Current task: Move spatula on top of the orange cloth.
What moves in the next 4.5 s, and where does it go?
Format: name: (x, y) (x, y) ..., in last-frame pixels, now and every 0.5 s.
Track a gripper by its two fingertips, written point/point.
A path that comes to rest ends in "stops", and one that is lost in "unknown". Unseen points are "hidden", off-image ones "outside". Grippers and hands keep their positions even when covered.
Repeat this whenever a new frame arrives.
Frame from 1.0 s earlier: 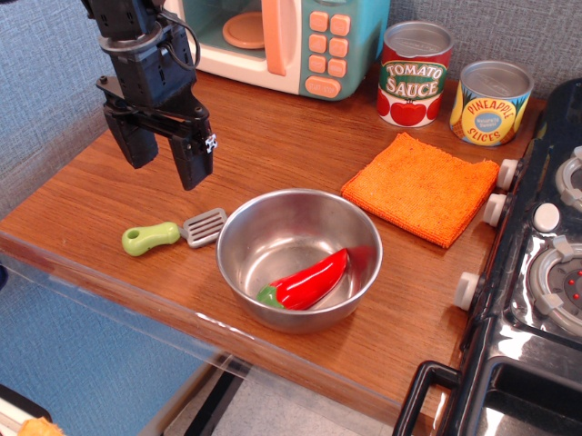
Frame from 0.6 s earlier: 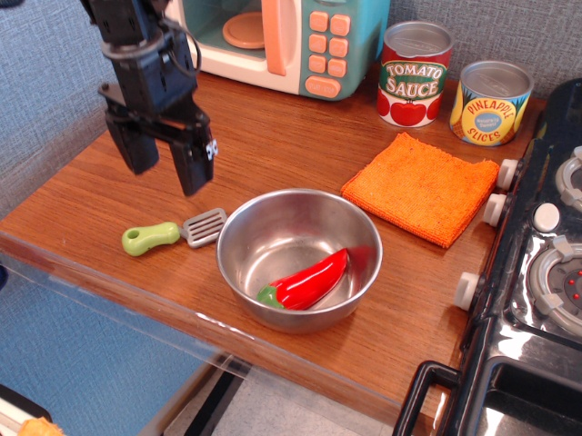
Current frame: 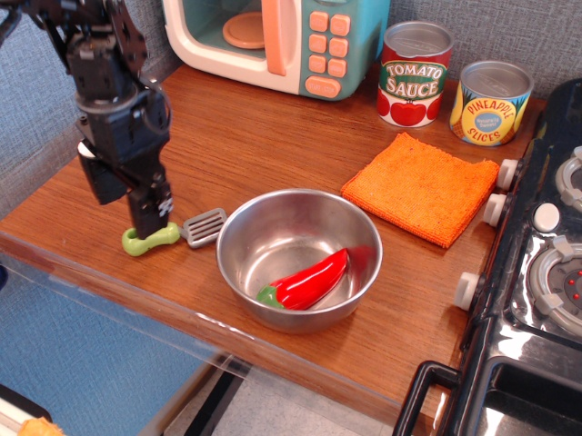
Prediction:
spatula with green handle and grey blade: (176, 233) (176, 232) (181, 228) (173, 202) (232, 102) (348, 122) (416, 152) (413, 166) (410, 180) (410, 180)
black robot gripper: (107, 201)/(147, 236) (139, 214)/(167, 255) (164, 227)/(182, 251) (154, 201)/(177, 218) (210, 109)/(236, 122) (328, 131)/(358, 141) (397, 162)/(427, 172) (352, 141)/(402, 154) (308, 121)/(376, 137) (243, 129)/(306, 144)

